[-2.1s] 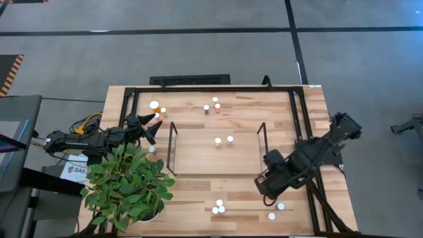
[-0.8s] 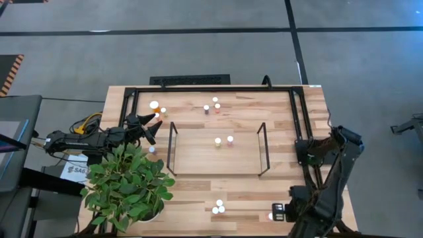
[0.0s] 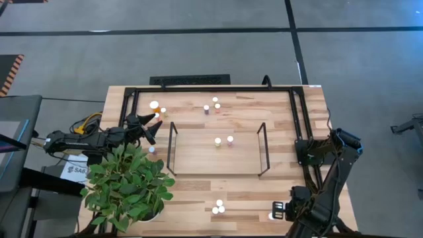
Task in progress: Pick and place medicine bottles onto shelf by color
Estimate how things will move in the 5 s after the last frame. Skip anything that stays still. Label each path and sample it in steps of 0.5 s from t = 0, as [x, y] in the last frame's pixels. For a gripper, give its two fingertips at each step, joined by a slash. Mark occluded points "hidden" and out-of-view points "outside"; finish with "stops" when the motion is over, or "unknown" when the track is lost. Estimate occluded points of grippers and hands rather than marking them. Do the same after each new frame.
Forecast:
robot's right gripper: [291, 213]/[297, 214] [289, 206]/[303, 207] [279, 200]/[291, 200] [279, 198]/[290, 197] [275, 205]/[286, 205] [275, 210]/[286, 209] [275, 209]/[282, 208] [272, 208]/[279, 207] [266, 200]/[273, 198] [262, 193]/[268, 191] [253, 185]/[258, 181]

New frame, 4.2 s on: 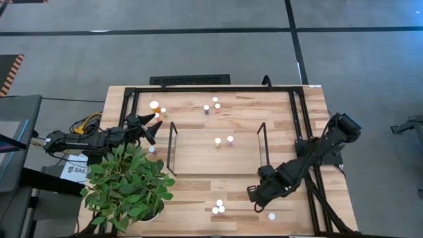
robot's right gripper: [262, 197]/[269, 196] [260, 190]/[267, 187] [252, 180]/[257, 175] [242, 157]/[246, 152] [241, 145]/[244, 140] [241, 140]/[244, 135] [240, 142]/[242, 136] [241, 145]/[243, 139] [238, 143]/[240, 138] [238, 143]/[240, 137] [240, 143]/[243, 135]

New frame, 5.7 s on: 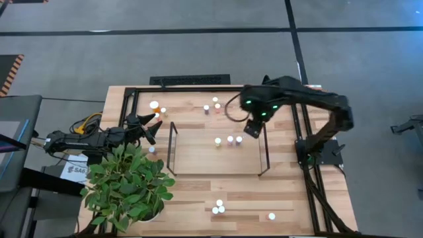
robot's right gripper: [249, 129]/[253, 121] [262, 136]/[268, 129] [274, 173]/[279, 164] [294, 206]/[295, 193] [273, 212]/[280, 201] [270, 223]/[278, 213] [270, 219]/[275, 209] [268, 219]/[275, 210] [268, 223]/[274, 214] stops

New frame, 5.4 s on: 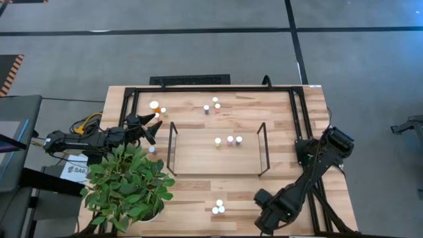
robot's right gripper: [267, 217]/[271, 212] [257, 197]/[261, 192] [243, 166]/[247, 162] [245, 161]/[246, 155] [250, 154]/[250, 147] [251, 151]/[252, 145] [247, 145]/[248, 139] stops

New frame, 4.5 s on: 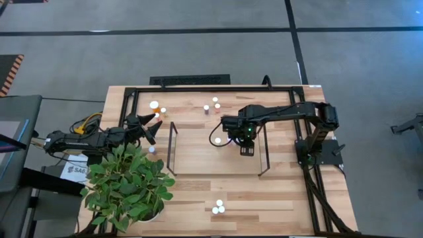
robot's right gripper: [246, 147]/[247, 139] [248, 146]/[249, 137] [244, 136]/[247, 127] [240, 126]/[247, 120] [223, 116]/[232, 113] [206, 116]/[215, 114] [212, 110]/[220, 108] [212, 103]/[219, 100] stops

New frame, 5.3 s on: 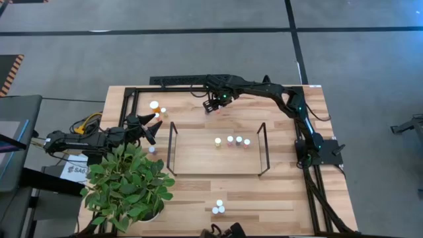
white-capped pink bottle: [217, 108] [217, 108] [217, 108] [217, 108] [217, 108] [217, 108] [218, 108] [221, 110] [225, 112] hidden hidden
robot's right gripper: [212, 107]/[219, 104] [212, 106]/[219, 103] [213, 106]/[217, 104] [211, 107]/[219, 104] [211, 108]/[218, 105] [211, 107]/[216, 105] [212, 108]/[217, 105] [216, 107]/[222, 106] [222, 112]/[228, 111] [237, 120]/[243, 118] [257, 136]/[262, 134]

